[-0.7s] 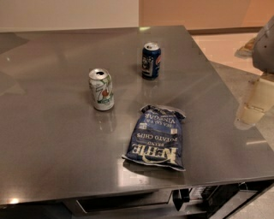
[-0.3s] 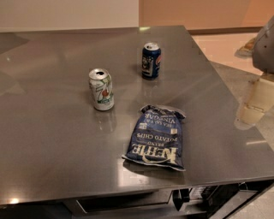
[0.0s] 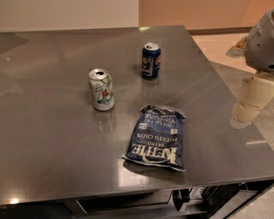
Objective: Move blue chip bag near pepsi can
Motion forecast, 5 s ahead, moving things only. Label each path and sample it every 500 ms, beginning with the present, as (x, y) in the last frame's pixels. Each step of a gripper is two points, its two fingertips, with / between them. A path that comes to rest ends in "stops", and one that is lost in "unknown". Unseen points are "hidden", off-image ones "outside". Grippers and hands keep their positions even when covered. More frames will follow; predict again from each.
blue chip bag: (157, 137) (157, 137) (157, 137) (157, 137) (157, 137) (157, 137) (156, 135) (158, 129) (164, 119) (167, 100) (172, 88)
robot gripper: (228, 53)/(237, 125) (200, 60)/(216, 125) (180, 66)/(202, 126) (165, 73)/(192, 127) (155, 83)/(187, 132) (148, 93)/(184, 138) (148, 102)/(177, 136) (153, 107)/(171, 127) (165, 103)/(172, 109) (171, 85)/(177, 92) (177, 75)/(182, 81)

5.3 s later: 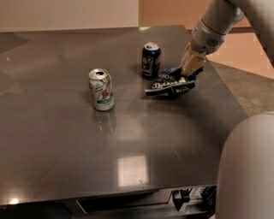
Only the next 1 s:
robot gripper: (181, 70)/(185, 77) (181, 68)/(184, 77) (179, 63)/(182, 78)

